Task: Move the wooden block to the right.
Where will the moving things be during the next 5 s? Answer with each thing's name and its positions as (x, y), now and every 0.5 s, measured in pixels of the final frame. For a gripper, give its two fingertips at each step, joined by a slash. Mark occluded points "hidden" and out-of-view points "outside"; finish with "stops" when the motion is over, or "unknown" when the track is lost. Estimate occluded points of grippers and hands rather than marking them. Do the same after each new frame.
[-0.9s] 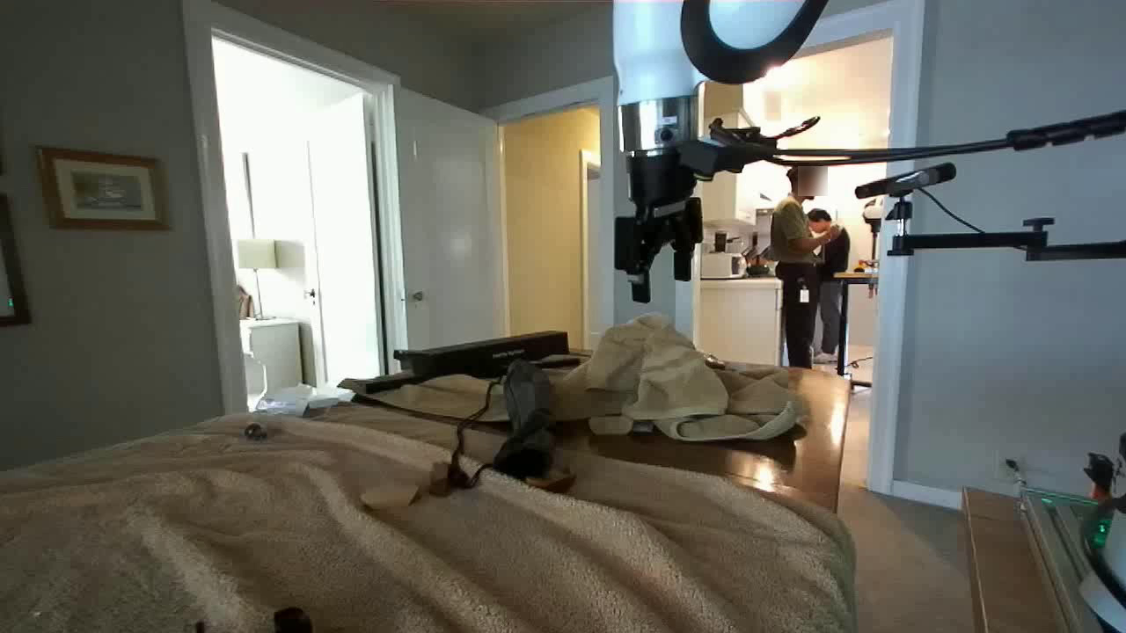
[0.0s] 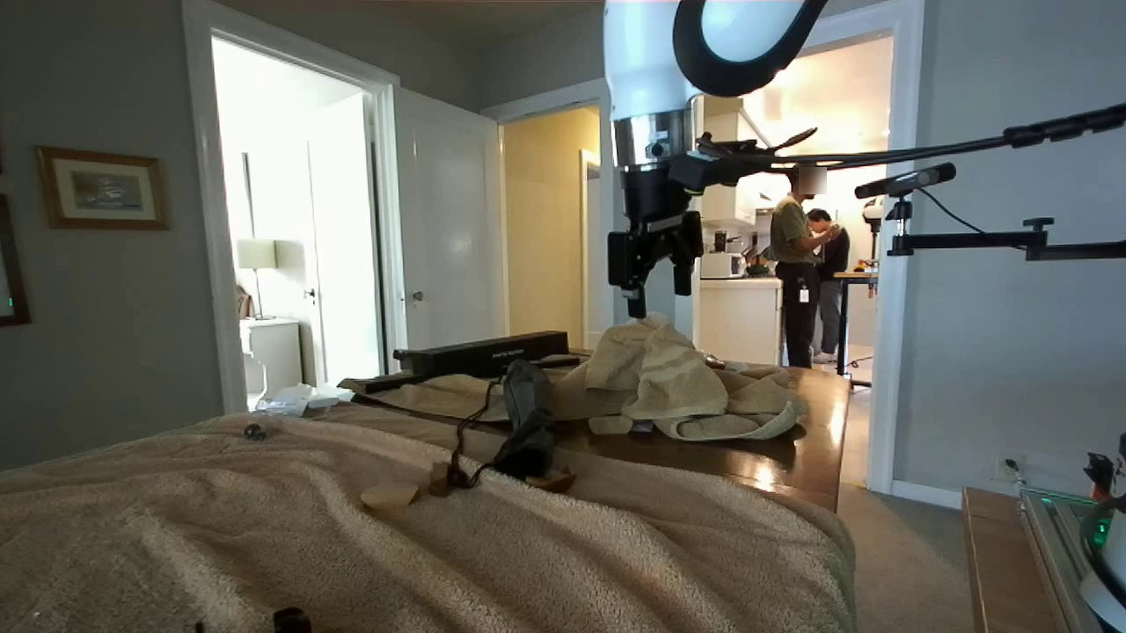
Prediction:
gripper: (681, 294)/(639, 315) (655, 358)/(597, 380) (610, 398)/(542, 409) (613, 403)/(546, 413) (608, 428)/(539, 433) (587, 449)/(517, 447) (577, 468)/(508, 466) (579, 479)/(510, 478) (560, 492)/(522, 490) (546, 492)/(526, 491) (549, 493)/(525, 494)

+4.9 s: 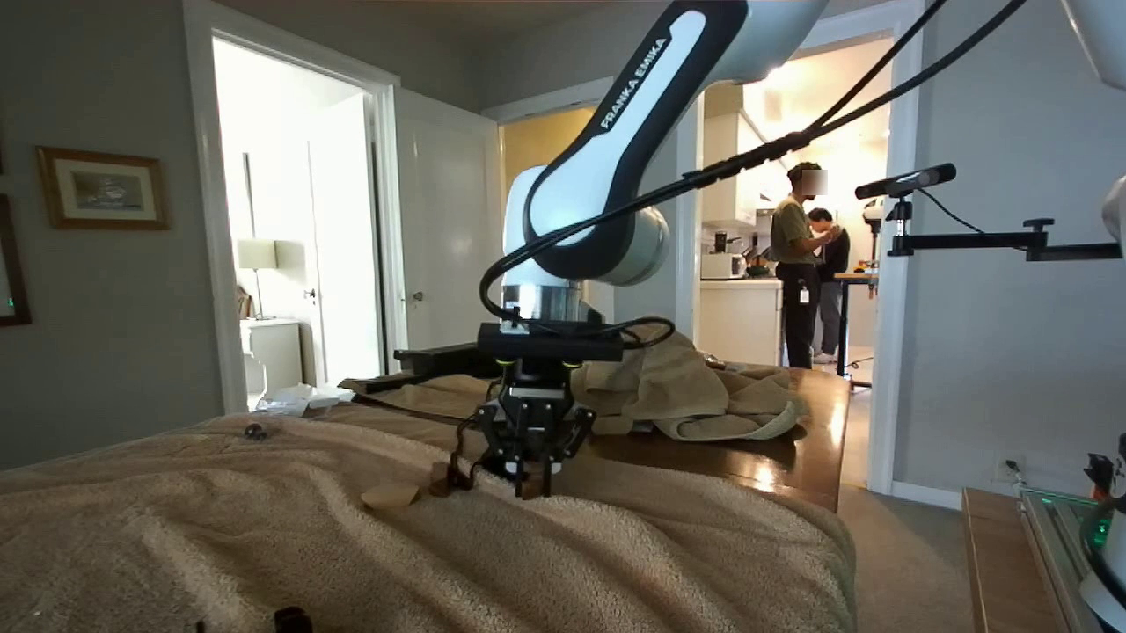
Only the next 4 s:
brown wooden block: (531, 484) (560, 455) (586, 431) (605, 424) (623, 434) (635, 442) stops
gripper: (544, 493)/(521, 493) (569, 469)/(546, 469) (598, 440)/(578, 438) (614, 429)/(596, 426) (631, 440)/(614, 436) (647, 445)/(631, 441) (660, 449)/(628, 441) (659, 432)/(603, 418) (664, 398)/(598, 388)

